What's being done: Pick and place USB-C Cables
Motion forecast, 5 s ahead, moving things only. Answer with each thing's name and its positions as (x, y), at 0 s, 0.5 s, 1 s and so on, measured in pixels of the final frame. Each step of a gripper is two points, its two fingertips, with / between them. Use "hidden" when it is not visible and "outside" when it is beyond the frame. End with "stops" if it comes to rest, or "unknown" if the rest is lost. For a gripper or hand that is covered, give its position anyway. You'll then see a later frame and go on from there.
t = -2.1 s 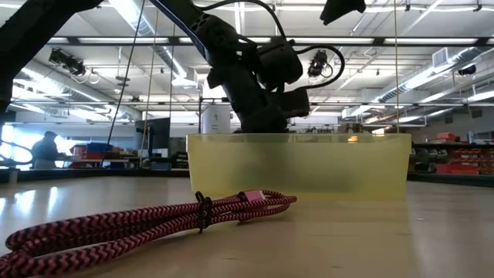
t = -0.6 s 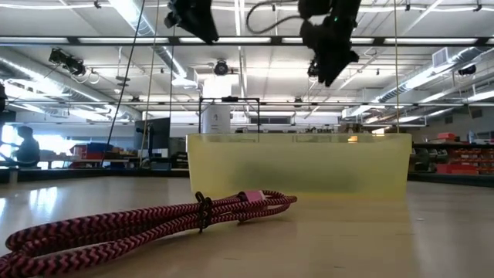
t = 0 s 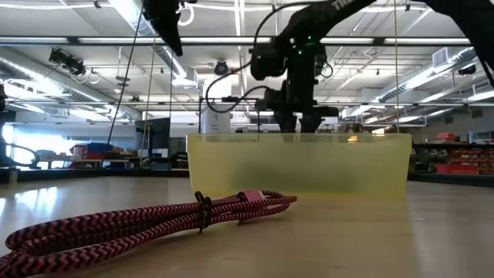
red bundled cable: hidden hidden hidden hidden (266, 118) (272, 86) (291, 84) hidden hidden hidden hidden
robot's left gripper: (181, 56)/(181, 56) (182, 58)/(182, 58) (185, 57)/(185, 56) (186, 56)/(186, 56) (186, 57)/(187, 55) (188, 56)/(189, 54) stops
robot's right gripper: (288, 149)/(302, 149) (292, 161)/(307, 160) (296, 179)/(313, 178) (293, 184)/(301, 185) (280, 151)/(281, 151) (283, 79)/(284, 79) (308, 72)/(309, 73) (331, 140)/(331, 140) (319, 160)/(318, 160) (329, 174)/(329, 174) (337, 177)/(335, 178)

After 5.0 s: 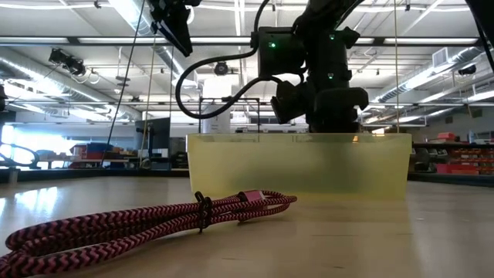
pink and black braided cable: (147, 227) (147, 227) (147, 227) (147, 227) (147, 227) (145, 227) (138, 224) (119, 217) (114, 194) (148, 151) (200, 101)
robot's left gripper: (188, 56)/(191, 54) (186, 57)/(189, 54) (165, 54)/(170, 50) (152, 45)/(162, 39) (142, 50)/(159, 38) (152, 104)/(187, 80) (214, 212)/(275, 182) (171, 261)/(211, 255) (168, 242)/(169, 242) (214, 25)/(215, 23) (233, 37)/(234, 36)
robot's right gripper: (336, 177)/(335, 178) (312, 136)/(311, 137) (305, 79)/(305, 76) (334, 53)/(338, 51) (343, 38)/(347, 37) (340, 38)/(344, 37) (338, 38)/(340, 37) (331, 35)/(334, 36) (328, 32)/(329, 34) stops

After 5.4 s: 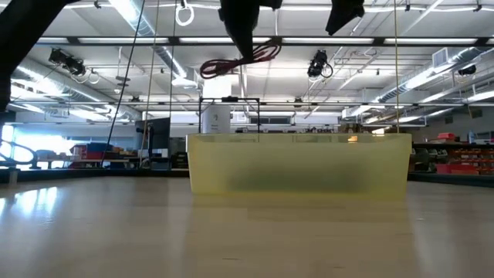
pink and black braided cable: (241, 61) (278, 75) (294, 135) hidden hidden hidden hidden hidden hidden hidden hidden
robot's left gripper: (249, 61)/(249, 61) (282, 74)/(282, 73) (298, 135)/(298, 134) (304, 168)/(303, 168) (308, 171)/(308, 171) (308, 171)/(309, 171) (309, 138)/(311, 135) (274, 71)/(277, 70) (225, 14)/(228, 13) (221, 1)/outside (221, 1)/outside
robot's right gripper: (327, 31)/(329, 34) (320, 28)/(325, 32) (320, 28)/(325, 31) (320, 28)/(324, 31) (319, 28)/(324, 31) (320, 28)/(324, 31) (320, 28)/(324, 31) (322, 29)/(325, 32) (316, 61)/(318, 65) (318, 112)/(318, 116) (292, 125)/(290, 131)

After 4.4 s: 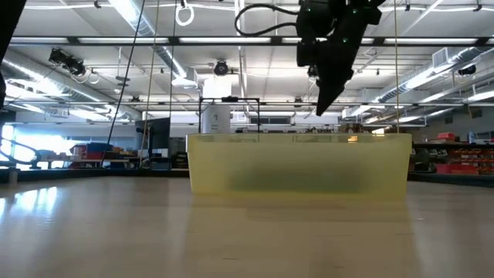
translucent yellow plastic bin: (299, 165) (299, 165) (299, 165) (307, 165) (264, 165) (266, 164) (260, 164) (252, 164) (254, 164) stops
robot's right gripper: (317, 109)/(317, 113) (294, 118)/(294, 124) (296, 156)/(291, 158) (293, 167)/(293, 168) (267, 163)/(267, 163) (263, 162)/(263, 162) (266, 162)/(266, 163) (260, 161)/(260, 161) (256, 159)/(256, 159) (260, 166)/(260, 166) (252, 162)/(251, 163)

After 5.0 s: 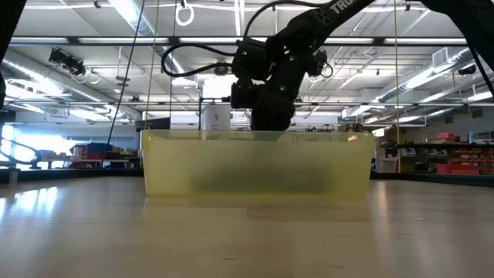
robot's left gripper: (222, 0)/outside outside outside outside (139, 36)/(139, 36) (186, 58)/(186, 58) (197, 32)/(197, 31) (171, 46)/(171, 46) (139, 61)/(139, 61) (133, 82)/(133, 81) (133, 80)/(133, 78)
robot's right gripper: (252, 162)/(251, 163) (242, 105)/(242, 106) (301, 39)/(301, 39) outside outside outside outside outside outside (383, 41)/(383, 41) (392, 35)/(390, 37)

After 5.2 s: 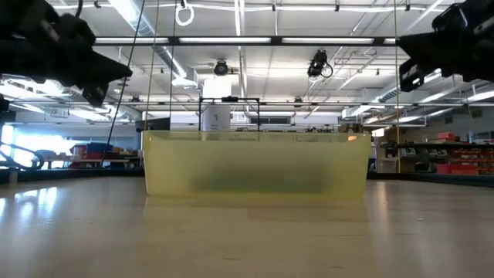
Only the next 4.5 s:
robot's right gripper: (398, 40)/(397, 41) (397, 72)/(396, 73) stops

